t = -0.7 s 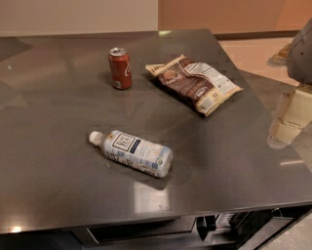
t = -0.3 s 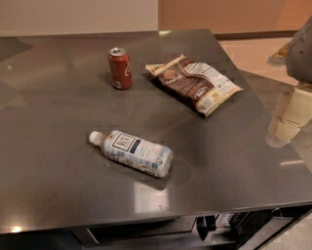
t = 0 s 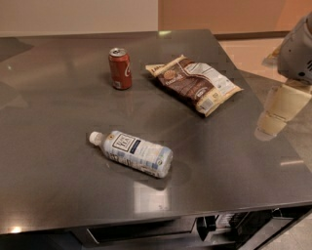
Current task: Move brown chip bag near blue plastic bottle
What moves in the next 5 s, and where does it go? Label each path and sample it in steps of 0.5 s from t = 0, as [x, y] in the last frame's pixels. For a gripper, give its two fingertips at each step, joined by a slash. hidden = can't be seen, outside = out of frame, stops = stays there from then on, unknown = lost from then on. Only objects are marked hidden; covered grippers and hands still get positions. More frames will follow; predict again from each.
brown chip bag: [195, 84] [195, 84] [195, 84] [195, 84] [195, 84] [195, 84] [195, 84] [195, 83] [194, 83] [193, 86] [190, 95]
robot gripper: [262, 137]/[264, 62] [245, 124]/[255, 61] [236, 113]/[248, 60] [231, 104]/[243, 60] [223, 102]/[236, 64] [215, 101]/[227, 70] [211, 102]/[223, 73] [209, 101]/[219, 76] [211, 97]/[215, 84] [212, 95]/[212, 90] [209, 99]/[209, 94]

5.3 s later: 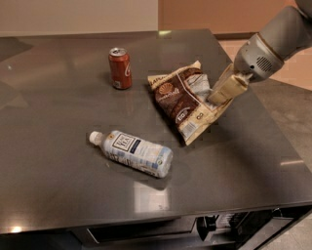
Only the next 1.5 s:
brown chip bag: [188, 101] [180, 108] [172, 115] [167, 120]
robot gripper: [209, 102]/[209, 96] [205, 110]/[204, 104] [201, 119]/[200, 111] [199, 124]/[196, 116]

